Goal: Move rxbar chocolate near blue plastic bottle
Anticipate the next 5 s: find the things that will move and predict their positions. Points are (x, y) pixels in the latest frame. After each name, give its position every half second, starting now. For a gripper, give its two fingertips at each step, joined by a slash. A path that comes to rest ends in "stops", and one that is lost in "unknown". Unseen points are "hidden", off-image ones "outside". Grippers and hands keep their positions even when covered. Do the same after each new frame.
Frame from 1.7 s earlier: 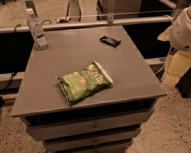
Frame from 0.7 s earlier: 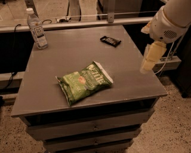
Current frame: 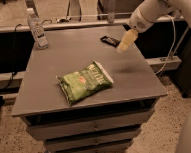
robot gripper: (119, 51)/(127, 23) (112, 48)/(124, 27) (108, 47)/(121, 30) (107, 47)/(120, 34) (107, 46)/(118, 36) (110, 44)/(116, 37) (113, 43)/(115, 38) stops

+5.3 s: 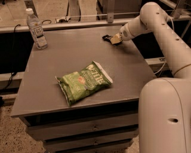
black rxbar chocolate bar: (113, 40) (112, 40) (112, 40) (112, 40) (112, 40) (112, 40) (112, 40) (111, 40) (110, 41) (108, 42) (108, 42)
robot gripper: (112, 43)/(115, 38) (106, 45)/(118, 33) (104, 44)/(120, 28) (105, 42)/(121, 25) (106, 42)/(122, 26) (107, 42)/(123, 27) (107, 44)/(123, 30) (110, 43)/(119, 36) (113, 43)/(116, 39) (111, 40)/(112, 38) (102, 35)/(104, 33)

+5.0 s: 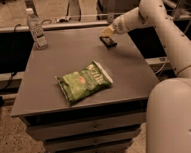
black rxbar chocolate bar: (108, 42) (108, 42) (108, 42) (108, 42) (108, 42) (108, 42) (108, 42) (107, 41) (105, 38) (97, 37) (87, 40)
robot gripper: (102, 35)/(104, 33) (103, 37)/(104, 35) (106, 39)/(107, 36) (101, 42)/(112, 33) (99, 46)/(115, 31) (101, 47)/(115, 35) (104, 47)/(114, 40) (106, 46)/(111, 40) (106, 42)/(110, 37) (98, 40)/(102, 35) (89, 43)/(92, 38)

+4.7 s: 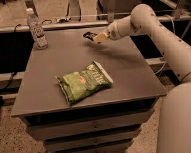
black rxbar chocolate bar: (93, 38) (84, 41) (77, 42) (70, 42) (64, 42) (59, 44) (57, 46) (56, 48) stops
robot gripper: (94, 41)/(98, 36) (86, 45)/(89, 39) (79, 46)/(82, 41) (72, 46)/(76, 40) (66, 46)/(69, 40) (61, 48)/(65, 43) (58, 50)/(62, 44) (57, 51)/(61, 44) (58, 51)/(67, 37) (67, 47)/(79, 26) (86, 36)/(97, 13)

